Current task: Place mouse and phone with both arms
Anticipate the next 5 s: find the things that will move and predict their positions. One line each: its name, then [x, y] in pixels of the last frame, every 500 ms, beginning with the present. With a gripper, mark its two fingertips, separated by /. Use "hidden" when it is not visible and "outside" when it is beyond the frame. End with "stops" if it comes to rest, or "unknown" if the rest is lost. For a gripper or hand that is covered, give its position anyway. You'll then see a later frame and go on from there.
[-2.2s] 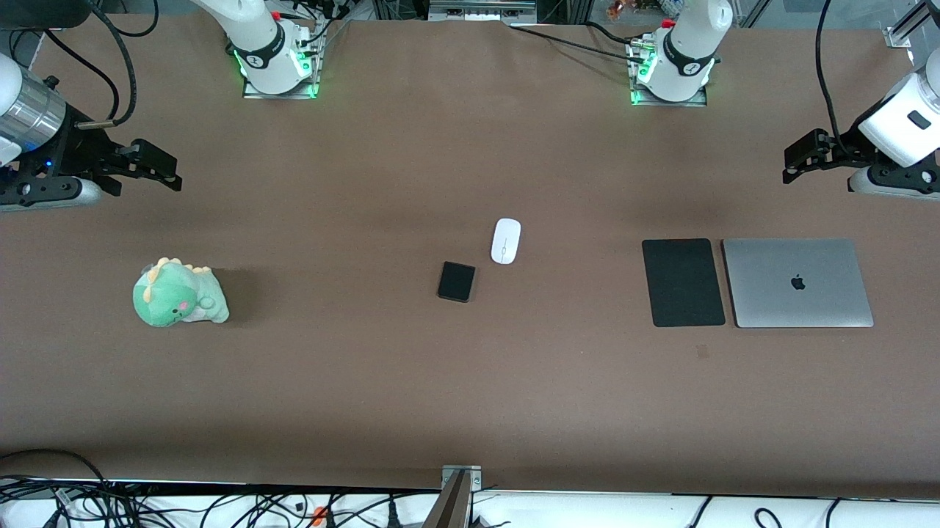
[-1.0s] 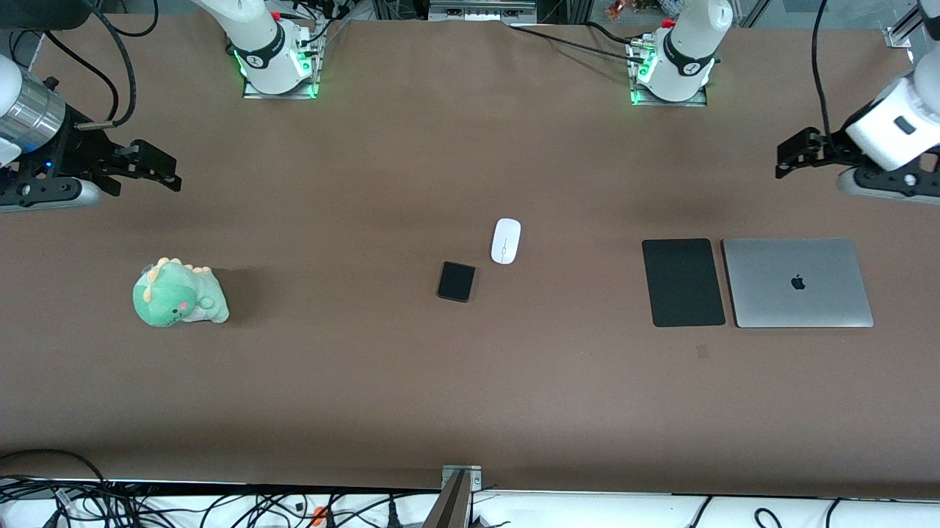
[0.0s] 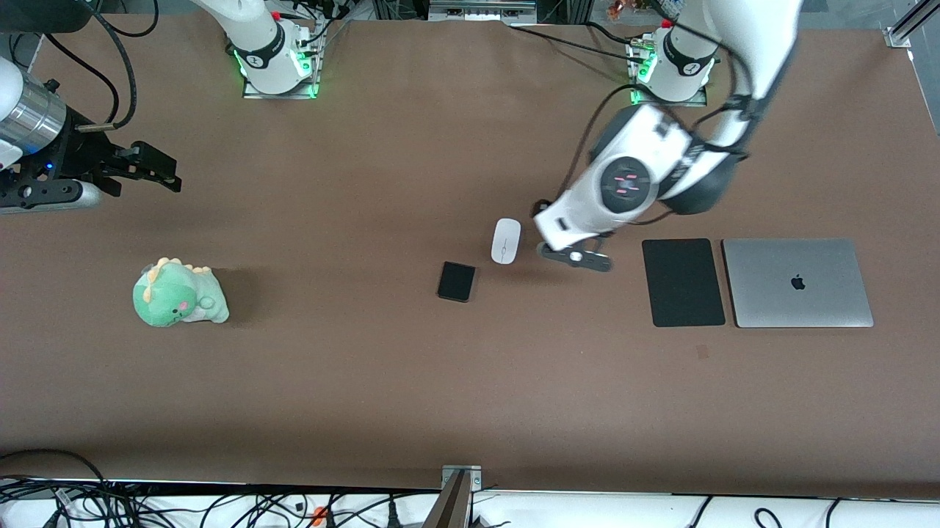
white computer mouse: [505, 241] [505, 241] [505, 241] [509, 244] [566, 255] [662, 270] [707, 283] [687, 283] stops
robot's left gripper: [544, 218]/[585, 229] [491, 221]/[529, 231] [488, 230]/[524, 237] [492, 235]/[516, 239] [540, 248]/[566, 249] [657, 268]/[686, 269] [689, 279]/[715, 280] [674, 277]/[699, 279] [674, 277]/[709, 279] [706, 275]/[752, 279] [764, 266]/[820, 275]
robot's right gripper: [122, 191]/[177, 187] [122, 191]/[177, 187] [123, 191]/[177, 187] [123, 191]/[178, 187] [126, 192]/[180, 188] [173, 213]/[225, 210] [319, 247]/[364, 256] [407, 277]/[446, 291] [432, 275]/[468, 288] stops

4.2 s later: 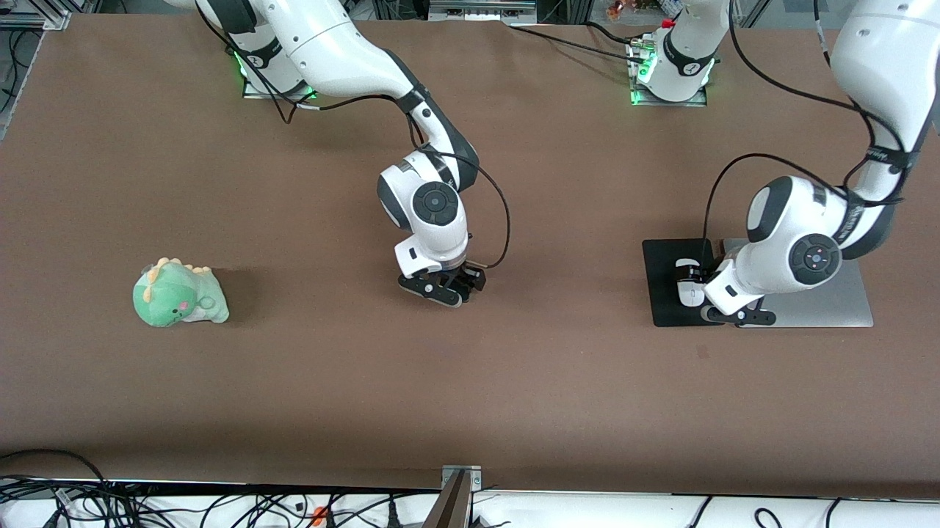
small black phone: [457, 282] [457, 282] [457, 282] [456, 282] [453, 283] [396, 302] [328, 322] [295, 328] [286, 326] stops
robot's left gripper: [680, 276]/[721, 279] [732, 273]/[783, 279] [780, 250]/[841, 256] [814, 212]/[879, 216] [789, 190]/[850, 195] [787, 186]/[848, 190] [787, 184]/[847, 188] [788, 184]/[848, 187] stops
robot's right gripper: [433, 273]/[469, 287] [436, 274]/[472, 286] [439, 273]/[474, 285] [441, 273]/[475, 284] [440, 277]/[469, 286] [389, 289]/[422, 296] [312, 313]/[347, 316] [274, 324]/[307, 327] [271, 320]/[303, 323] [262, 321]/[300, 325] [244, 331]/[287, 335]

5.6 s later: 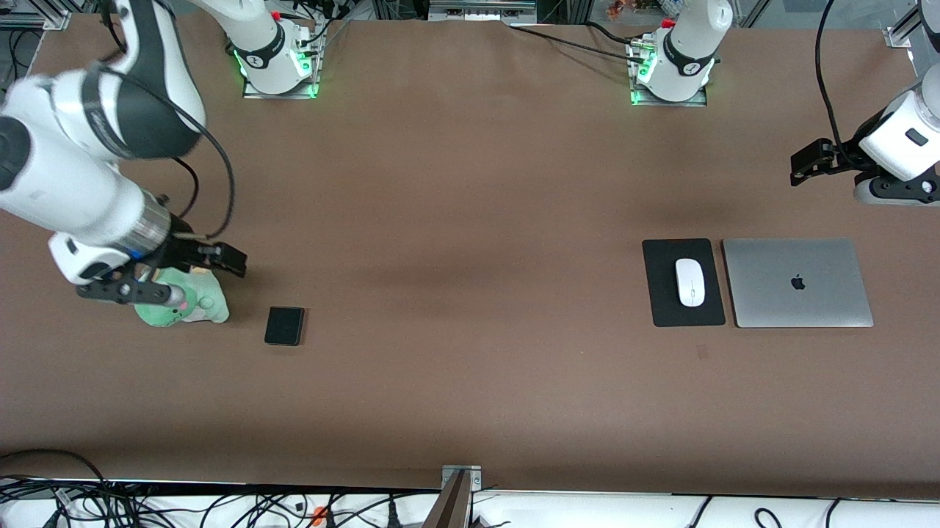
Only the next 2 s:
robot's right gripper: [189, 266]/[239, 270] [144, 219]/[197, 221] [132, 194]/[186, 195] stops

